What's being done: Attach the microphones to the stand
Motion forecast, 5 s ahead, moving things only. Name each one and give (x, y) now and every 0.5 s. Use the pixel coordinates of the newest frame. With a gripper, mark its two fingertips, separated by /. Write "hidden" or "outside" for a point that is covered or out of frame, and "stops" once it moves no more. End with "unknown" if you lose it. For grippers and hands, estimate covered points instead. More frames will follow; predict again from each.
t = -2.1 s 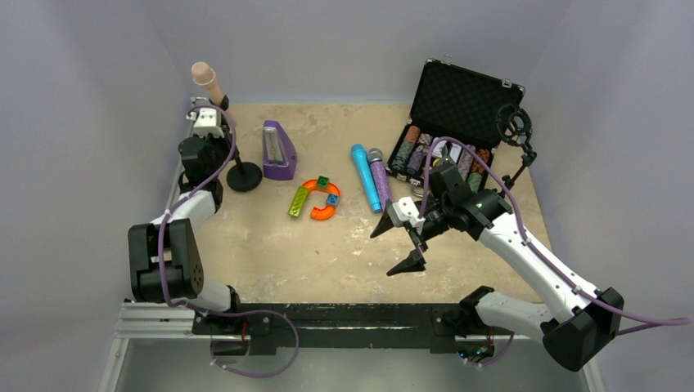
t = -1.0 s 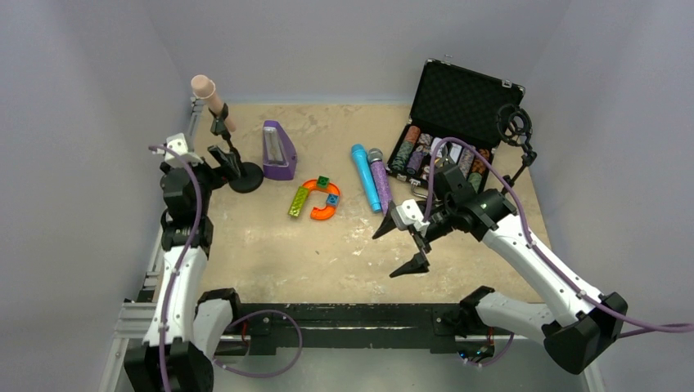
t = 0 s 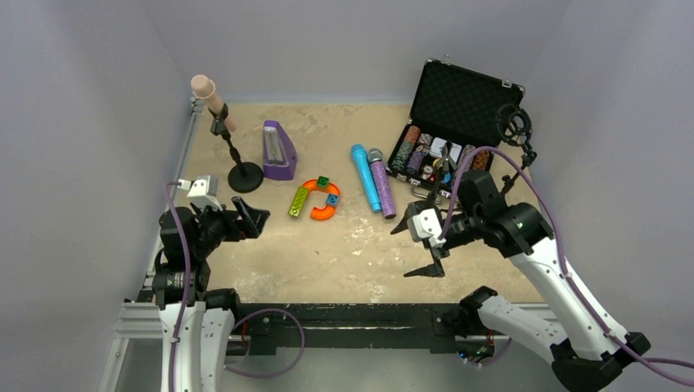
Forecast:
black round-base microphone stand: (430, 196) (430, 196) (430, 196) (430, 196) (430, 196) (431, 197) (432, 198) (430, 201) (424, 206) (416, 216) (408, 226)
robot's left gripper: (240, 213)/(267, 212) (267, 213)/(289, 224) (280, 219)/(297, 232) stops
robot's right gripper: (404, 273)/(392, 233) (413, 264)/(407, 223) (420, 258)/(417, 214) (431, 219)/(445, 174) (443, 159)/(471, 130) (443, 142)/(471, 139) (434, 144)/(455, 143) (441, 147)/(446, 146) (415, 165)/(419, 160) (391, 198)/(391, 191) (390, 208)/(391, 175)

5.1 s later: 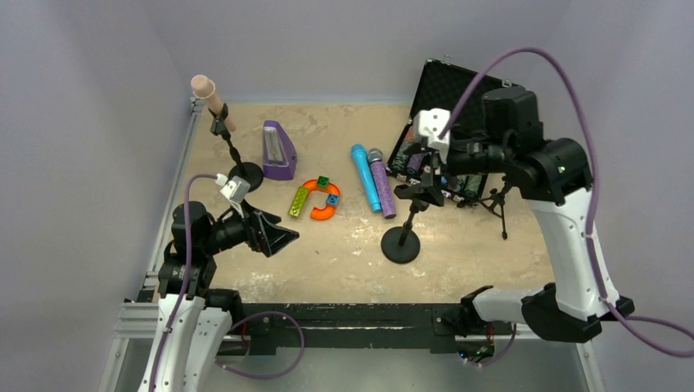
robot's left gripper: (281, 219)/(298, 232) (287, 220)/(303, 228) (301, 219)/(320, 225) (310, 212)/(331, 216) (315, 200)/(338, 202) (319, 190)/(345, 190) (326, 182)/(353, 181) (339, 172)/(362, 171) (349, 179)/(369, 176) (353, 184)/(372, 182) (358, 194)/(368, 194)
robot's right gripper: (402, 191)/(405, 152) (435, 201)/(454, 167) (432, 204)/(449, 178) stops

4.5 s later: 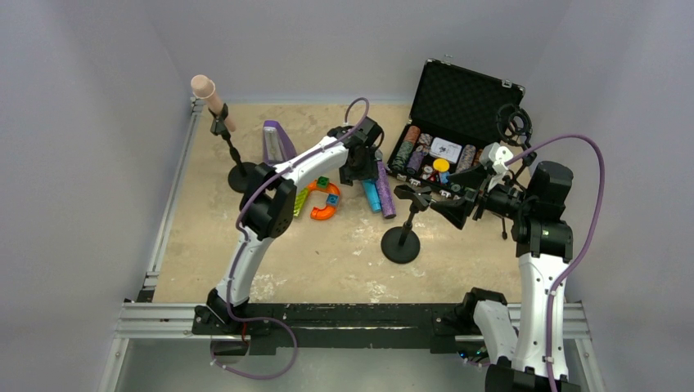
blue microphone: (367, 178) (362, 181) (353, 198) (348, 209) (341, 214) (338, 209) (344, 191) (348, 187) (351, 183) (358, 181) (374, 186)
robot's left gripper: (353, 184)/(372, 182) (358, 194)/(368, 194) (342, 213)/(352, 215) (336, 235)/(345, 238) (332, 236)/(339, 241) (332, 226)/(338, 234) (341, 210)/(345, 219) (343, 210)/(347, 219) (348, 205)/(352, 214) (353, 201)/(357, 211) (366, 200)/(368, 213)
robot's right gripper: (432, 203)/(447, 177) (431, 204)/(447, 178) (431, 205)/(447, 178) (431, 205)/(447, 178) (433, 206)/(448, 178) (442, 203)/(463, 175) (436, 203)/(451, 168) (410, 212)/(412, 172) (398, 206)/(397, 165) (393, 193)/(397, 154) (412, 223)/(419, 185)

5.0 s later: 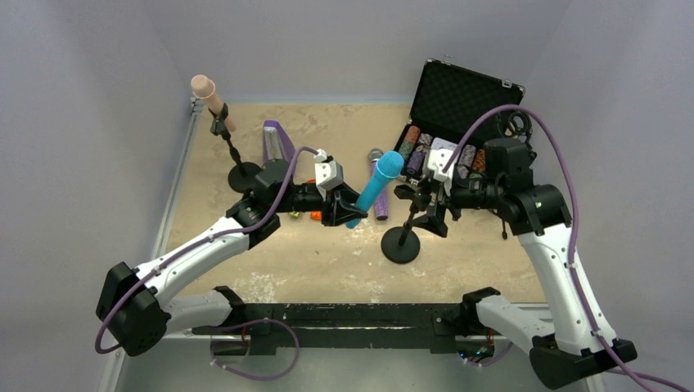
blue microphone: (375, 186) (386, 183) (395, 181) (397, 180) (398, 180) stops
robot's left gripper: (365, 201)/(367, 213) (377, 194)/(378, 207) (385, 191)/(385, 204) (392, 189)/(392, 201) (400, 194)/(399, 206) (394, 191)/(394, 213) (373, 184)/(379, 217) (347, 193)/(357, 227) (334, 191)/(348, 224) (340, 192)/(351, 227) (351, 192)/(358, 229)
robot's right gripper: (411, 221)/(419, 184) (412, 215)/(421, 178) (413, 209)/(417, 184) (413, 203)/(414, 191) (410, 203)/(412, 190) (410, 217)/(412, 189) (413, 221)/(417, 189) stops

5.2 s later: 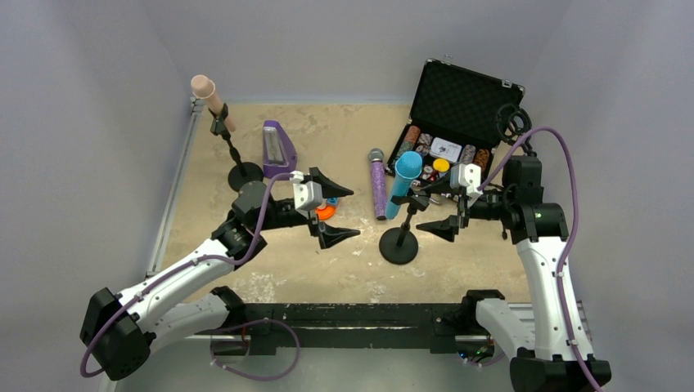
blue microphone: (402, 183) (402, 183) (402, 183) (402, 183) (403, 183) (403, 183) (403, 183) (401, 186) (399, 187) (363, 202) (326, 210)
black round-base microphone stand: (403, 231) (403, 231) (403, 231) (403, 231) (403, 231) (403, 231) (403, 231) (403, 231) (402, 232) (365, 246) (333, 253)
robot's left gripper: (353, 193)/(359, 230) (358, 191)/(363, 228) (359, 191)/(363, 228) (360, 192)/(364, 229) (363, 192)/(365, 230) (381, 178)/(380, 216) (400, 171)/(396, 205) (409, 184)/(405, 203) (400, 191)/(397, 207) (363, 199)/(363, 217) (319, 208)/(325, 225)

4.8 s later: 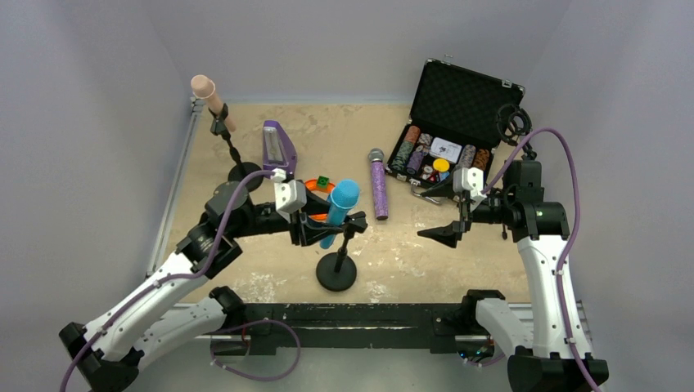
blue microphone: (338, 211) (300, 209) (280, 202) (265, 195) (256, 191) (253, 188) (246, 175) (243, 173) (238, 173) stops
black round-base microphone stand: (340, 256) (319, 248) (311, 235) (303, 227) (297, 221) (292, 218) (270, 209) stops
robot's left gripper: (340, 209)/(343, 226) (300, 206)/(309, 221) (280, 199)/(292, 211) (264, 194)/(278, 203) (256, 190)/(271, 198) (251, 187)/(268, 194) (241, 177)/(259, 183) (236, 175)/(254, 180) (230, 181)/(257, 189) (217, 187)/(254, 197) (218, 193)/(256, 205)

